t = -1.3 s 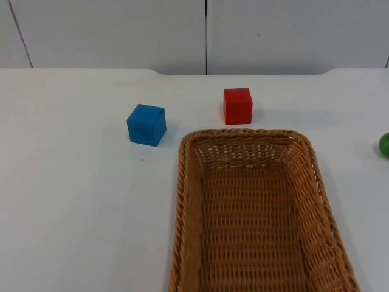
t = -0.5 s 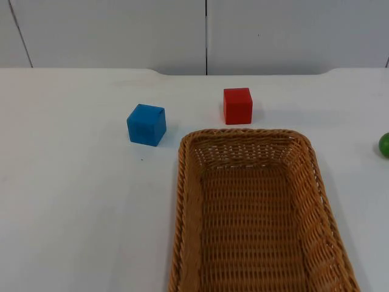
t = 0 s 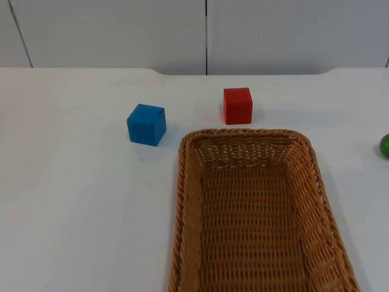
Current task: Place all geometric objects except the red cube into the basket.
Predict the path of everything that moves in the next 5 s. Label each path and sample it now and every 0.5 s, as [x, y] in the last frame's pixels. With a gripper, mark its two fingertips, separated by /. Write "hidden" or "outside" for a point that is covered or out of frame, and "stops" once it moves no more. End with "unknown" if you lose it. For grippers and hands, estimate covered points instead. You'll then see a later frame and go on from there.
blue cube: [146, 125] [146, 125] [146, 125] [144, 115] [134, 65] [124, 15] [182, 72] [230, 140] [235, 183] [240, 226] [243, 251]
left gripper: outside outside outside [121, 113]/[169, 123] [110, 65]/[155, 74] [98, 17]/[141, 25] [158, 72]/[198, 88] [207, 131]/[250, 155] [214, 157]/[266, 186] [222, 184]/[283, 217] [185, 167]/[242, 200]

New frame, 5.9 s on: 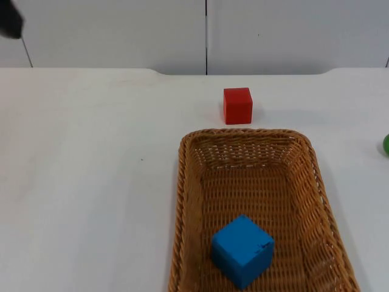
green ball: [388, 145] [388, 145] [388, 145] [388, 145] [388, 145] hidden hidden hidden hidden [313, 40] [265, 86]
right gripper: outside outside outside outside outside outside [381, 139]/[388, 135] outside outside [288, 52]/[323, 33] [244, 100]/[272, 77]

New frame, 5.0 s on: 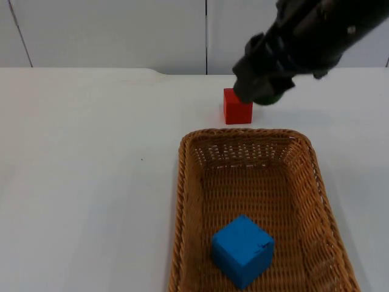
green ball: [265, 86] hidden hidden hidden hidden [270, 201] [285, 201] stops
right gripper: [244, 100]/[272, 77] [238, 154]/[261, 127] [232, 208]/[250, 178] outside outside outside outside outside outside outside outside

